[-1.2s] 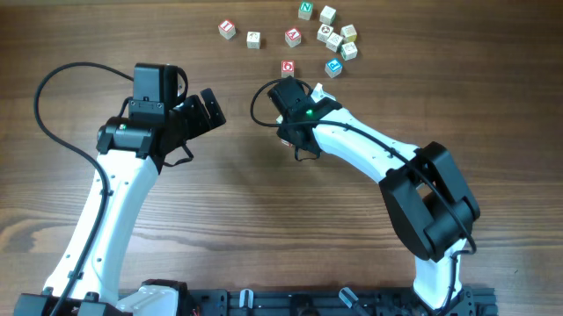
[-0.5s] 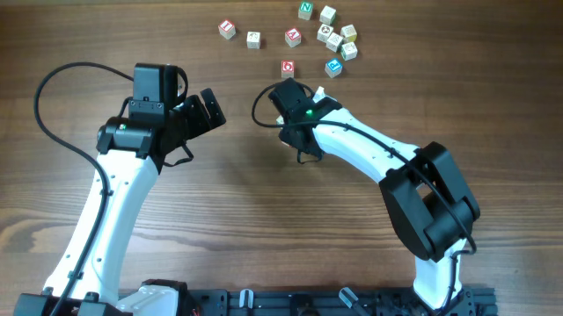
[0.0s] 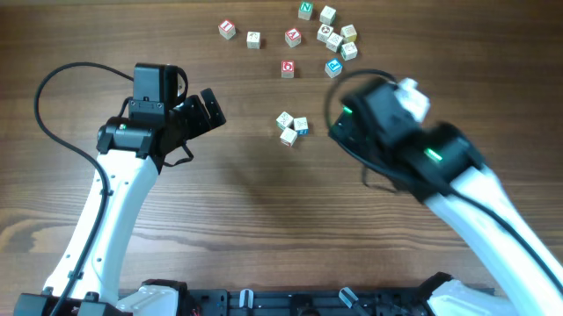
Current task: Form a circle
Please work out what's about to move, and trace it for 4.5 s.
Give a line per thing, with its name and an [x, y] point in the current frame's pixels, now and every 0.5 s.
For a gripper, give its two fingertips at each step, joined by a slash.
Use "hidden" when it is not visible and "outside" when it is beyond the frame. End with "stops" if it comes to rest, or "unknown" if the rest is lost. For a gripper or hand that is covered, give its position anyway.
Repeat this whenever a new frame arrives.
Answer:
robot's left gripper: [178, 125]/[218, 107] [178, 125]/[218, 107] [178, 125]/[218, 107] [178, 125]/[218, 107] [178, 125]/[218, 107] [175, 123]/[216, 105] [147, 131]/[191, 116] [143, 173]/[182, 160] [127, 175]/[171, 163] [131, 173]/[176, 164]
robot's right gripper: [345, 121]/[382, 145] [442, 153]/[487, 187] [440, 150]/[485, 151] [419, 158]/[460, 162] [414, 160]/[460, 160] stops

